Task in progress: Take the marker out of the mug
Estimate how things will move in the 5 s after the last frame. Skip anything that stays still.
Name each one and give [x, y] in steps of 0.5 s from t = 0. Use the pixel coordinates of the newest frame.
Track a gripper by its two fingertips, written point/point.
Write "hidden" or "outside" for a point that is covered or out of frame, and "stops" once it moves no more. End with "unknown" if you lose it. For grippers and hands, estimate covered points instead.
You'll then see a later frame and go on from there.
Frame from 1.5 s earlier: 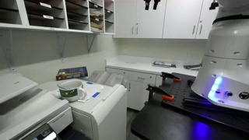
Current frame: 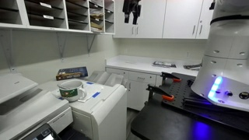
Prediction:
marker with red cap: [66, 88] [66, 88] [66, 88] [66, 88] [66, 88] [66, 88] [66, 88] [66, 88] [66, 88] [67, 88] [73, 84]
gripper: [133, 25]/[126, 23] [118, 36]/[108, 32] [108, 50]/[101, 48] [105, 56]/[101, 56] [104, 64]/[103, 65] [88, 74]/[90, 77] [75, 80]/[78, 84] [69, 84]/[71, 87] [68, 88]/[69, 91] [67, 89]/[67, 90] [67, 76]/[67, 76]

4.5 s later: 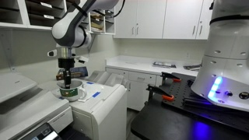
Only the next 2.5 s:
marker with red cap: [66, 88] [73, 84] [79, 79] [86, 78] [89, 85] [88, 86]
gripper: [67, 89]/[67, 90] [66, 77]/[66, 77] [73, 65]/[72, 64] [85, 77]/[84, 77] [88, 78]/[84, 81] [78, 62]/[68, 65]

